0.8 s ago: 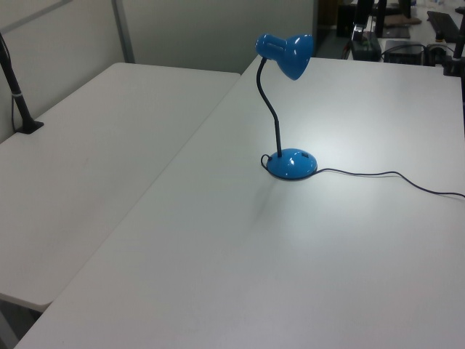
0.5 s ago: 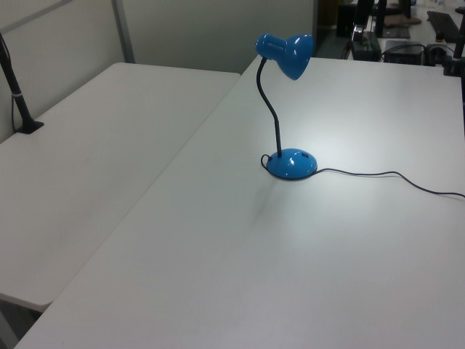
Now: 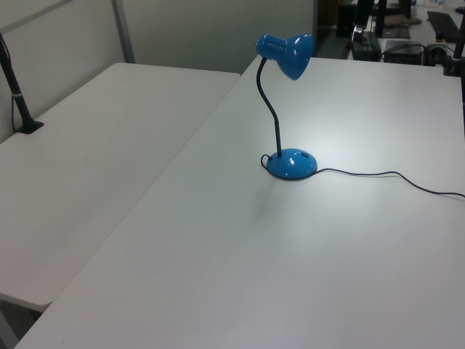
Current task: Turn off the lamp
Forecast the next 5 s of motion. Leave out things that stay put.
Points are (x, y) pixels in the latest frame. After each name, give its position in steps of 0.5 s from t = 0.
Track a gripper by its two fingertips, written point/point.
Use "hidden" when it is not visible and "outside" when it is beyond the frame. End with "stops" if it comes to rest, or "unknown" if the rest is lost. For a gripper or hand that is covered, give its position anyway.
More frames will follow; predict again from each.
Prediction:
gripper: (362, 29)/(357, 41) (363, 34)/(364, 47) (360, 56)/(367, 68) (355, 90)/(359, 97) (328, 131)/(328, 131) (313, 144)/(313, 144) (308, 153)/(307, 153) (308, 155)/(308, 156) (328, 170)/(328, 170) (365, 134)/(365, 136) (368, 67)/(366, 80)

